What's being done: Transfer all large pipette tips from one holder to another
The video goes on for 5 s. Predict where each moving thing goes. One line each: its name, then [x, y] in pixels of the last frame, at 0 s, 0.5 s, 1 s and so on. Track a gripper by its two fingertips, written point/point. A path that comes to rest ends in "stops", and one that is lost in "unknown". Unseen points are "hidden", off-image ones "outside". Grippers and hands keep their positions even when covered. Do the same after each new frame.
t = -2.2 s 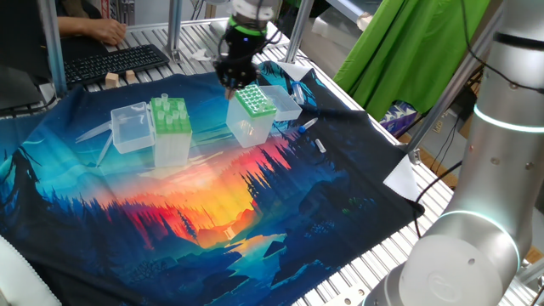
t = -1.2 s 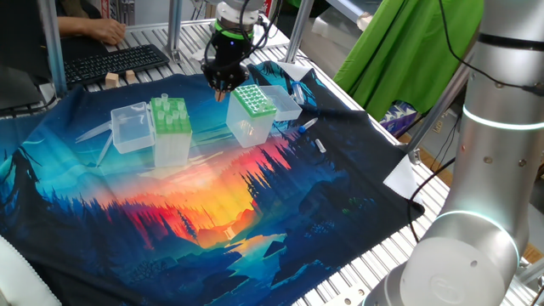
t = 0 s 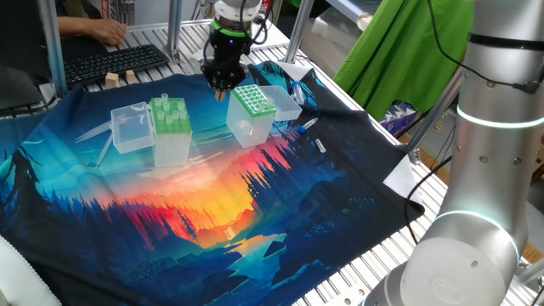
gripper: [219, 100]/[219, 100] [200, 99]/[207, 101] [186, 93]/[193, 95] [172, 91]/[180, 93] [169, 92]/[176, 94] [165, 93]/[172, 95] [161, 94]/[168, 96] stops

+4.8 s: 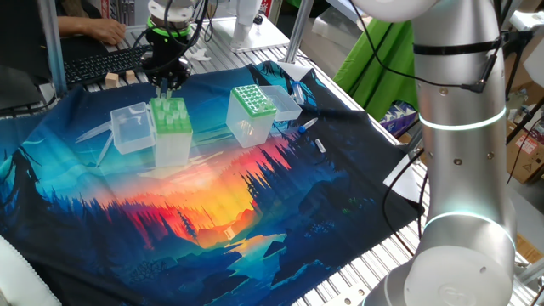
large clear pipette tip: [165, 116] [165, 116] [165, 116] [165, 116] [165, 116] [166, 113] [173, 102] [178, 87] [182, 82] stops
gripper: [162, 96]/[166, 97] [162, 97]/[166, 97] [160, 96]/[168, 98] [160, 98]/[168, 99] [161, 98]/[166, 99] [164, 95]/[168, 96] [172, 86]/[176, 87] [177, 76]/[181, 77] [183, 72]/[187, 73] stops

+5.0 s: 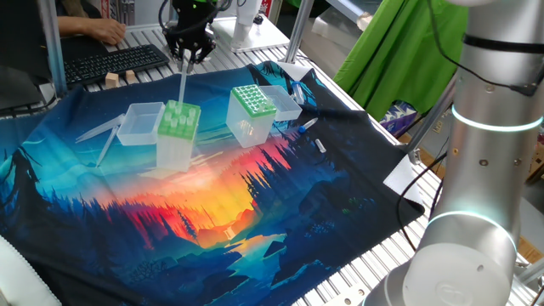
large clear pipette tip: [183, 83] [184, 85] [184, 85] [183, 84] [184, 84] [189, 74] [196, 62] [208, 54] [222, 52] [234, 59] [246, 65]
gripper: [183, 71]/[187, 72] [183, 71]/[187, 72] [184, 71]/[188, 72] [184, 71]/[188, 72] [183, 70]/[187, 71] [190, 57]/[194, 58] [196, 44]/[201, 46] [209, 38]/[213, 39] [225, 39]/[229, 40] [236, 43]/[240, 44] [246, 51]/[250, 52]

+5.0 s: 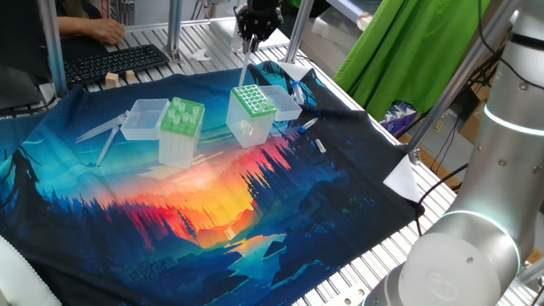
large clear pipette tip: [246, 65] [250, 70] [250, 70] [250, 70] [252, 71] [254, 73] [258, 73] [259, 73] [259, 75] [257, 79] [255, 82]
gripper: [246, 51]/[250, 52] [251, 56]/[254, 56] [251, 57]/[255, 57] [251, 56]/[254, 57] [251, 57]/[255, 57] [256, 58]/[259, 59] [261, 60]/[264, 60] [261, 62]/[264, 62] [260, 64]/[263, 64] [258, 67]/[262, 67] [256, 71]/[259, 71]

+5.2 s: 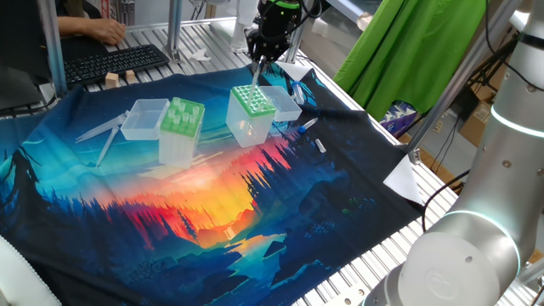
large clear pipette tip: [254, 83] [249, 114] stops
gripper: [256, 72]/[259, 72] [253, 72]/[261, 73] [247, 70]/[258, 72] [242, 75]/[242, 75] [233, 80]/[233, 80] [233, 81]/[233, 81] [233, 81]/[233, 81] [232, 80]/[232, 80] [231, 81]/[233, 82] [209, 90]/[217, 92] [200, 94]/[207, 96]

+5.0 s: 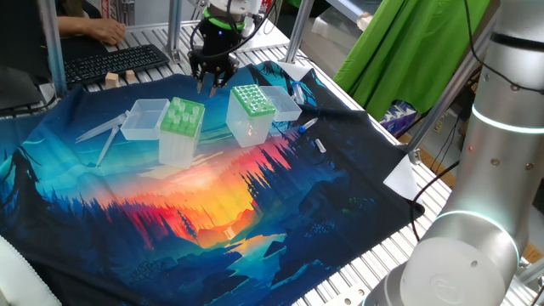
gripper: [201, 92]/[208, 95] [195, 97]/[202, 100] [192, 102]/[199, 104] [191, 104]/[198, 107] [187, 104]/[201, 110] [187, 105]/[201, 111] [188, 106]/[202, 111] [188, 105]/[203, 111] [190, 106]/[204, 111] [192, 107]/[205, 112] [194, 110]/[201, 113]

